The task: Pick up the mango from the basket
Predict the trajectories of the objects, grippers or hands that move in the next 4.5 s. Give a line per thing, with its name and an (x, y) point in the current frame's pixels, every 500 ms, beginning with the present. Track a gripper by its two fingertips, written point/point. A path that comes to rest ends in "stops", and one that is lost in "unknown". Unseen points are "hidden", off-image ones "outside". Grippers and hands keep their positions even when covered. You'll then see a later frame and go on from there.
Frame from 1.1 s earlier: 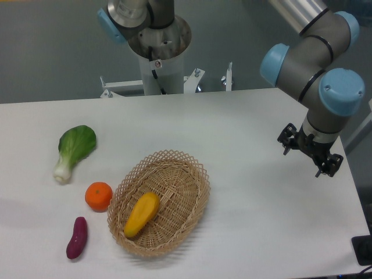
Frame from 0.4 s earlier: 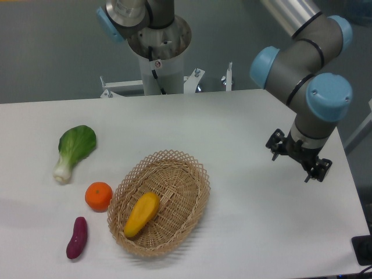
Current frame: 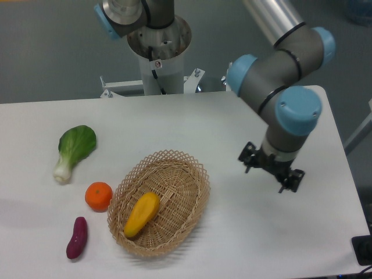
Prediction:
yellow mango: (142, 214) (142, 214) (142, 214) (142, 214) (142, 214) (143, 217) (173, 212) (203, 208) (231, 196) (257, 186)
gripper: (281, 189)/(250, 171) (230, 196)/(200, 178) (188, 205)/(161, 188) (168, 206)/(141, 190) (159, 206)/(138, 194) (151, 203)/(145, 200) (173, 199)/(166, 196) (214, 196)/(206, 193) (244, 183)/(235, 179) (269, 174)/(259, 170)

